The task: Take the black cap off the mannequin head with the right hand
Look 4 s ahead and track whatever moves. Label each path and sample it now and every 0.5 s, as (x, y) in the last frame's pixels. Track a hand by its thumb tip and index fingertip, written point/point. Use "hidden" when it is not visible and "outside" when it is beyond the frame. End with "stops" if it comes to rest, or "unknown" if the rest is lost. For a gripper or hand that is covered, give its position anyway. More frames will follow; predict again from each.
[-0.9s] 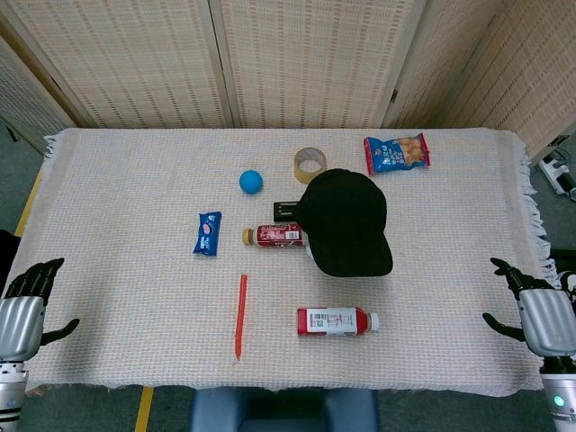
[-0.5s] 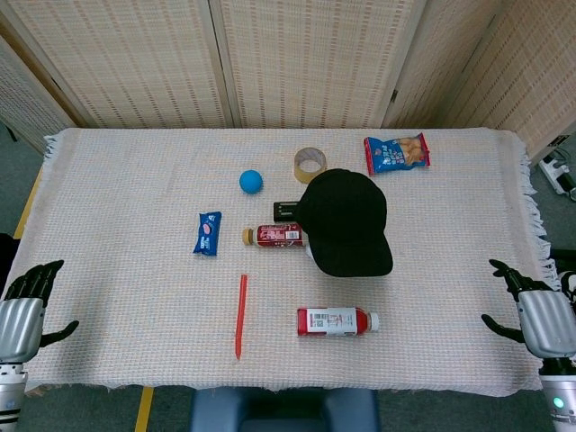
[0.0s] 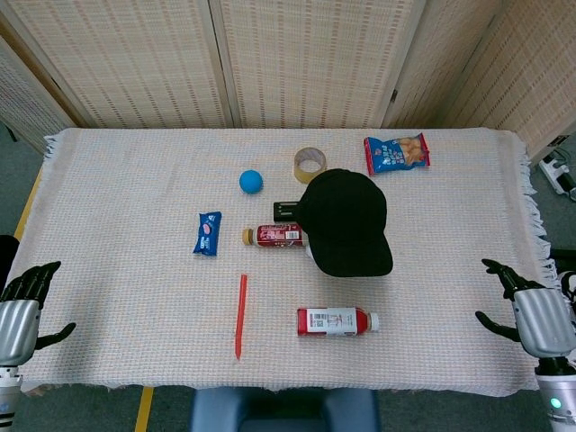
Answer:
black baseball cap: (346, 222) (346, 222) (346, 222) (343, 218) (353, 195) (402, 161) (427, 206) (413, 235) (411, 248)
left robot hand: (75, 324)/(60, 262) (71, 325)/(56, 264) (68, 328)/(54, 266) (70, 332)/(58, 272) (73, 334)/(63, 273) (79, 332)/(71, 271) (83, 333)/(76, 272) stops
right robot hand: (476, 313)/(482, 260) (421, 288)/(420, 241) (378, 283)/(378, 240) (368, 271)/(371, 241) (374, 244)/(380, 220) (415, 212)/(424, 190) (438, 245)/(445, 223) (417, 273)/(420, 254) (442, 298)/(445, 248)

